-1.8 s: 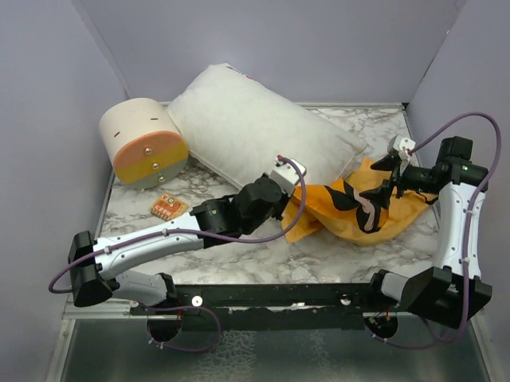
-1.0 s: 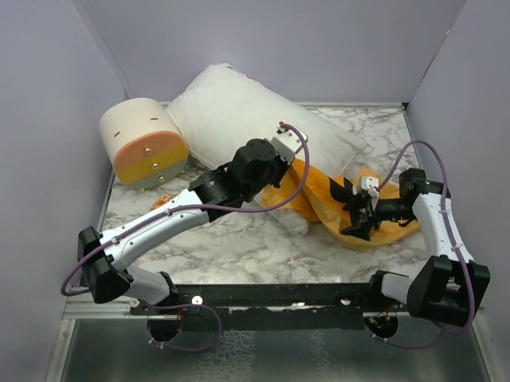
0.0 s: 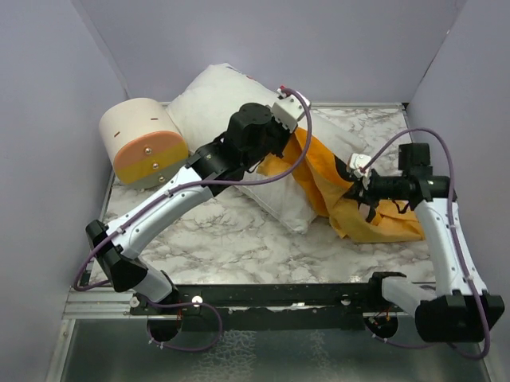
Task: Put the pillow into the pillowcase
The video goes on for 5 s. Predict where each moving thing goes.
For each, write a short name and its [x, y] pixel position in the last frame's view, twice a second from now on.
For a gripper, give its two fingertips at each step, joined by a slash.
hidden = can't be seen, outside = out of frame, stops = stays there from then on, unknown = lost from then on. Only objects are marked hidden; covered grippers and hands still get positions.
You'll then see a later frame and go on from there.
orange pillowcase: [344, 193] [363, 131] [371, 162] [371, 179] [367, 174] [364, 169] [360, 185] stops
robot's left gripper: [290, 127]/[290, 127] [308, 84]/[308, 84] [330, 94]/[330, 95] [332, 98]/[333, 98] [312, 87]/[312, 87] [292, 77]/[313, 86] [241, 127]/[265, 139] [212, 160]/[235, 164] [196, 158]/[200, 159] [182, 150]/[182, 150] [175, 142]/[175, 142]
robot's right gripper: [344, 195]/[345, 194] [463, 52]/[466, 50] outside [430, 115]/[432, 114] [416, 103]/[418, 102] [389, 119]/[418, 107] [349, 156]/[363, 133] [340, 194]/[343, 169] stops

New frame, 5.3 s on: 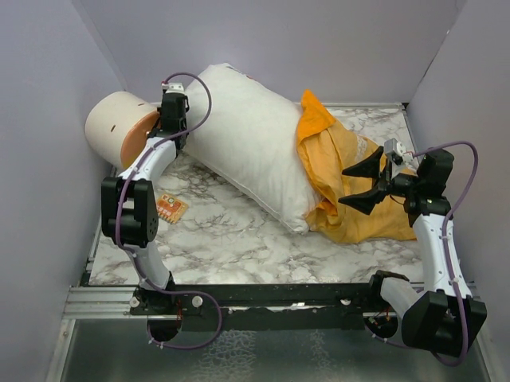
white pillow: [255, 143] [255, 143] [255, 143] [261, 139] [267, 135] [269, 135] [270, 135] [275, 134] [279, 138] [270, 154] [253, 184]
orange pillowcase: [360, 185] [360, 185] [360, 185] [366, 178] [371, 171] [372, 168] [372, 166] [374, 165] [377, 159] stops
robot's left gripper: [169, 126]/[172, 125] [173, 125]/[189, 123] [208, 176]/[231, 171] [217, 168]/[234, 160] [251, 149]/[254, 148] [242, 152]/[257, 151] [201, 157]/[219, 146] [219, 141]/[219, 141] [247, 133]/[247, 133] [222, 173]/[222, 173] [201, 189]/[202, 189]
robot's right gripper: [340, 198]/[343, 171] [339, 196]/[344, 170] [342, 184]/[351, 158] [340, 183]/[349, 161] [347, 169]/[366, 154] [345, 162]/[361, 146] [337, 167]/[350, 150] [337, 167]/[350, 150] [337, 167]/[350, 150] [338, 168]/[350, 150] [339, 170]/[352, 154]

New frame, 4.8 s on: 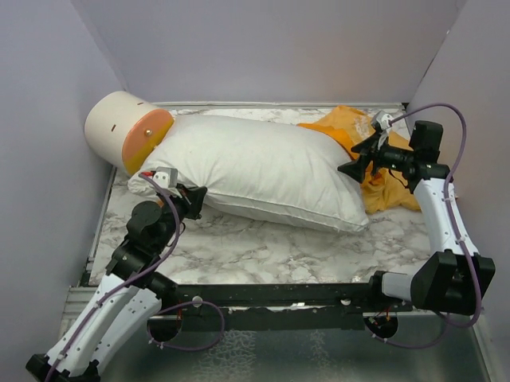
white pillow: [255, 172] [250, 204] stops
orange pillowcase: [371, 158] [378, 159] [378, 159] [378, 159] [378, 159] [379, 159] [386, 164] [387, 171] [387, 175] [386, 176] [375, 184]
robot's left gripper: [206, 187]/[206, 187] [204, 169]/[216, 176] [259, 156]/[274, 164] [270, 149]/[284, 153] [298, 160]/[311, 165] [307, 167]/[319, 169] [312, 152]/[325, 153] [314, 150]/[325, 153] [338, 155]/[353, 169] [354, 152]/[354, 152] [336, 139]/[336, 139]
robot's right gripper: [339, 167]/[351, 149] [322, 184]/[332, 167] [349, 154]/[366, 139] [347, 147]/[360, 139] [344, 150]/[352, 145] [355, 128]/[356, 127] [359, 99]/[360, 98] [353, 115]/[354, 114] [349, 127]/[349, 125] [354, 119]/[356, 116] [360, 126]/[373, 113]

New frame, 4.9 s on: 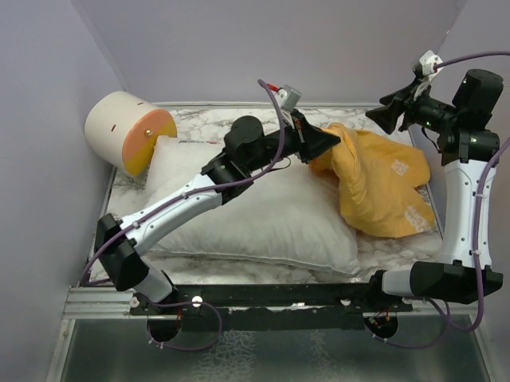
orange pillowcase: [378, 181] [363, 201] [358, 199] [355, 198] [355, 197] [360, 187] [377, 180] [384, 182] [375, 187] [376, 190] [372, 191]
robot's left gripper: [340, 139]/[340, 139] [330, 173]/[330, 173] [276, 194]/[284, 195] [267, 160]/[284, 165] [279, 164]/[292, 165] [291, 169]/[302, 170] [326, 188]/[326, 188] [343, 220]/[354, 226] [302, 172]/[316, 175] [320, 169]/[325, 169] [317, 176]/[317, 176]
robot's right gripper: [366, 112]/[379, 100] [345, 168]/[353, 158] [357, 172]/[373, 161] [389, 195]/[408, 190] [394, 197]/[395, 196] [419, 157]/[420, 156] [444, 131]/[446, 130] [453, 124]/[455, 124] [437, 143]/[440, 142] [404, 153]/[420, 146] [368, 172]/[380, 158]

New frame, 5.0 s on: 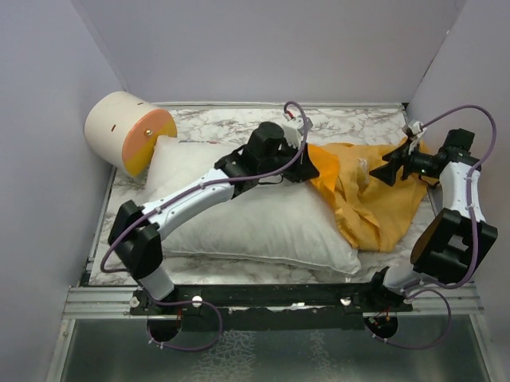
orange pillowcase: [373, 191] [363, 194] [363, 194] [363, 194] [358, 194] [346, 194] [344, 199] [350, 188] [372, 180] [383, 178] [379, 181]
robot's left gripper: [319, 174]/[319, 174] [274, 179]/[289, 185] [320, 167]/[342, 177] [312, 172]/[327, 183] [277, 167]/[277, 167] [260, 183]/[261, 183] [252, 183]/[252, 183] [270, 161]/[270, 161] [318, 137]/[318, 137] [340, 122]/[340, 122] [326, 134]/[326, 134]
robot's right gripper: [370, 171]/[382, 157] [334, 191]/[338, 172] [331, 192]/[336, 178] [331, 189]/[337, 176] [343, 174]/[353, 159] [345, 161]/[356, 144] [322, 170]/[327, 157] [358, 136]/[359, 135] [424, 103]/[426, 102] [425, 110]/[428, 109] [397, 142]/[415, 134]

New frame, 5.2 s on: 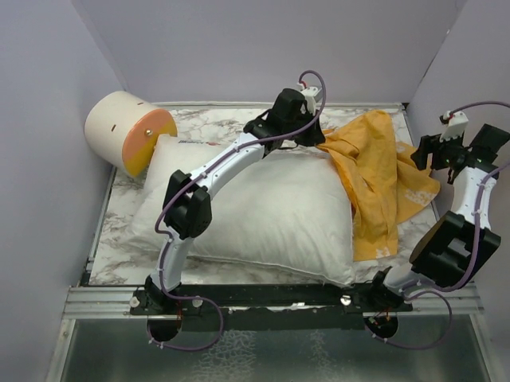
white pillow: [248, 209] [248, 209] [248, 209] [248, 209] [248, 209] [248, 209] [248, 209] [248, 209] [248, 209] [244, 206] [239, 202]
orange pillowcase: [378, 182] [379, 184] [379, 185] [387, 184] [413, 183] [404, 193] [401, 197] stops
robot's left gripper: [323, 139]/[323, 139] [336, 145]/[336, 145] [339, 148]/[339, 148] [341, 151]/[341, 151] [352, 152]/[353, 153] [323, 129]/[341, 136] [304, 136]/[323, 150] [293, 165]/[312, 177] [303, 169]/[316, 199] [315, 182]/[318, 197] [295, 176]/[295, 176]
robot's right gripper: [411, 155]/[432, 150] [406, 177]/[426, 172] [411, 172]/[421, 169] [420, 158]/[422, 158] [505, 127]/[507, 127] [427, 167]/[455, 154] [369, 180]/[382, 165] [368, 156]/[379, 150] [361, 163]/[369, 153] [357, 168]/[364, 160] [356, 169]/[365, 162]

